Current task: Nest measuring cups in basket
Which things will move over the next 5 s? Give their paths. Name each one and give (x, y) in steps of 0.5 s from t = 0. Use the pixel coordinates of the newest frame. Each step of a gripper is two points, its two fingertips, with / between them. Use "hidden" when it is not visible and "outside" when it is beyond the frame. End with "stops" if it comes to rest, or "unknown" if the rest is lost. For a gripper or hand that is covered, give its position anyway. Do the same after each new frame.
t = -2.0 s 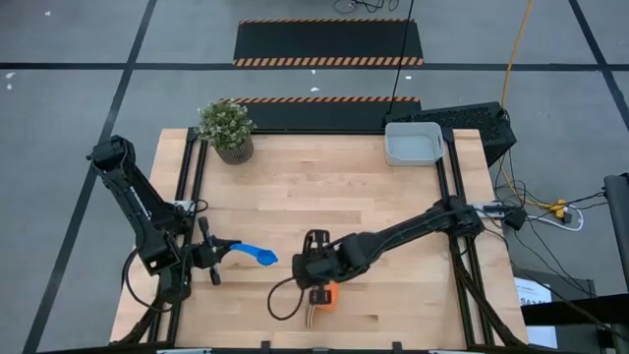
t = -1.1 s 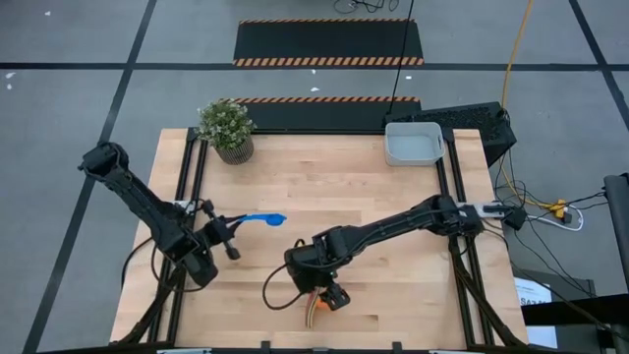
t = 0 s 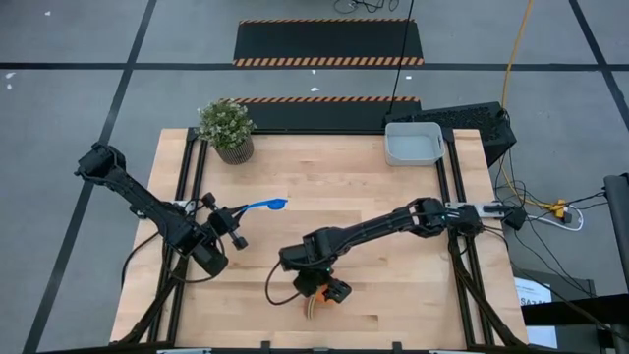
blue measuring cup: (269, 205) (270, 206) (270, 210) (273, 219) (283, 234) (296, 247) (305, 256) (314, 262) (311, 252) (301, 254) (300, 258)
multicolored stack of measuring cups: (319, 294) (318, 285) (316, 271) (309, 260) stops
robot's left gripper: (248, 205)/(248, 205) (249, 206)/(249, 206) (249, 208)/(249, 208) (252, 216)/(252, 216) (261, 225)/(261, 225) (270, 231)/(270, 231) (284, 249)/(284, 249) (288, 254)/(288, 254) (288, 225)/(288, 225) (281, 254)/(281, 254) (279, 247)/(279, 247)
robot's right gripper: (326, 301)/(313, 289) (322, 289)/(316, 283) (316, 271)/(313, 267) (306, 268)/(305, 263) (305, 266)/(306, 260) (313, 271)/(317, 253) (342, 268)/(349, 253) (355, 268)/(363, 253) (357, 270)/(364, 256) (359, 277)/(365, 262) (358, 282)/(363, 266)

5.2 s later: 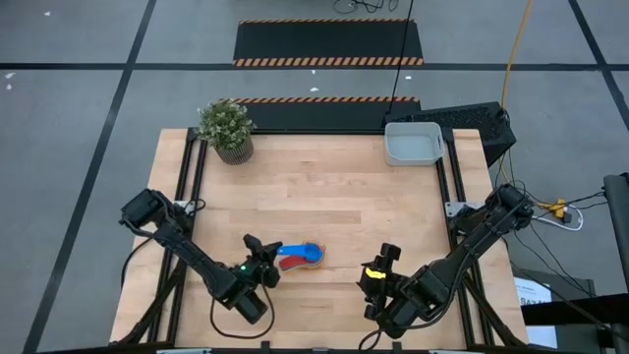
robot's left gripper: (281, 243)/(281, 243) (280, 245)/(280, 249) (275, 254)/(275, 262) (273, 253)/(273, 259) (279, 253)/(278, 258) (278, 256)/(277, 261) (279, 260)/(279, 264) (278, 266)/(277, 268) (276, 264)/(275, 276) (280, 269)/(281, 282) (278, 264)/(283, 280)

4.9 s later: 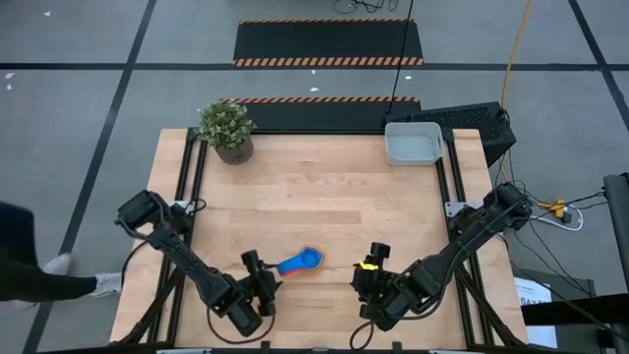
robot's left gripper: (277, 264)/(282, 280) (279, 259)/(287, 275) (280, 255)/(288, 273) (290, 254)/(296, 274) (289, 249)/(296, 274) (293, 245)/(297, 271) (294, 250)/(297, 276) (289, 259)/(294, 284) (288, 258)/(295, 283) (287, 255)/(297, 279) (289, 253)/(298, 277)

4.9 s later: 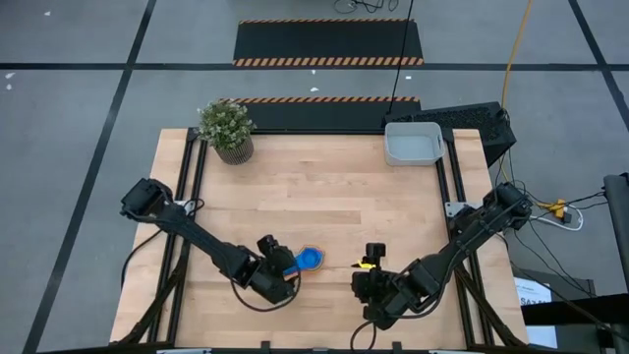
robot's left gripper: (289, 252)/(298, 276) (290, 254)/(298, 273) (294, 253)/(297, 262) (291, 258)/(295, 282) (270, 264)/(269, 281) (282, 271)/(281, 282) (259, 239)/(262, 252) (249, 232)/(255, 244) (251, 224)/(257, 235) stops
robot's right gripper: (351, 282)/(352, 265) (350, 281)/(351, 265) (348, 283)/(350, 266) (341, 284)/(344, 268) (323, 299)/(324, 282) (314, 279)/(317, 263) (288, 279)/(288, 259) (298, 278)/(291, 258) (299, 277)/(289, 255) (298, 268)/(288, 247) (291, 257)/(286, 238)

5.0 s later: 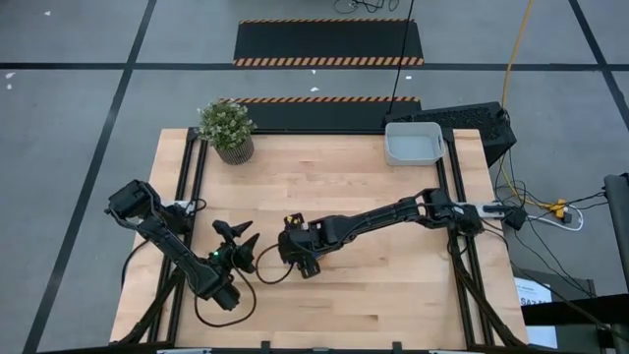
blue measuring cup: hidden hidden (305, 246) (305, 246) (305, 246) (305, 246) (305, 245) (305, 245) (309, 234) (321, 198) (341, 176)
multicolored stack of measuring cups: hidden hidden (310, 250) (310, 250) (310, 250) (310, 250) (310, 249) (310, 253) (314, 245) (326, 210) (346, 188)
robot's left gripper: (252, 221)/(258, 232) (262, 235)/(266, 247) (271, 246)/(270, 260) (288, 248)/(288, 264) (293, 242)/(294, 253) (298, 237)/(296, 251) (294, 233)/(294, 243) (294, 237)/(295, 240) (294, 232)/(295, 235) (302, 193)/(303, 197) (326, 149)/(327, 153)
robot's right gripper: (291, 257)/(286, 238) (289, 263)/(286, 242) (297, 295)/(296, 272) (313, 308)/(316, 283) (323, 304)/(326, 280) (324, 302)/(327, 278) (326, 301)/(328, 277) (325, 297)/(327, 272) (329, 277)/(331, 257) (349, 250)/(356, 232) (376, 244)/(386, 224)

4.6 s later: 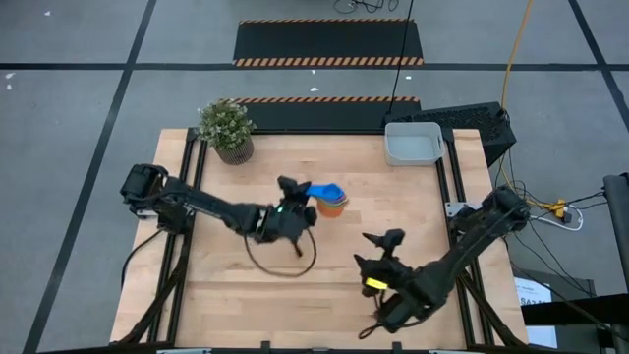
blue measuring cup: (323, 191) (345, 172) (367, 153) (371, 146) (371, 141) (372, 141) (374, 161) (375, 178) (372, 178) stops
multicolored stack of measuring cups: (328, 203) (350, 184) (372, 165) (376, 158) (376, 154) (377, 155) (378, 175) (379, 192) (376, 191) stops
robot's left gripper: (308, 184)/(309, 188) (331, 144)/(332, 148) (353, 144)/(354, 148) (352, 143)/(353, 147) (358, 130)/(360, 134) (356, 135)/(358, 139) (355, 161)/(356, 166) (361, 169)/(362, 174) stops
robot's right gripper: (354, 251)/(363, 232) (381, 236)/(391, 215) (380, 204)/(393, 185) (376, 182)/(389, 165) (385, 186)/(400, 168) (384, 180)/(400, 163) (384, 195)/(395, 176) (366, 206)/(375, 186) (358, 193)/(369, 176) (362, 186)/(368, 175) (366, 179)/(368, 175)

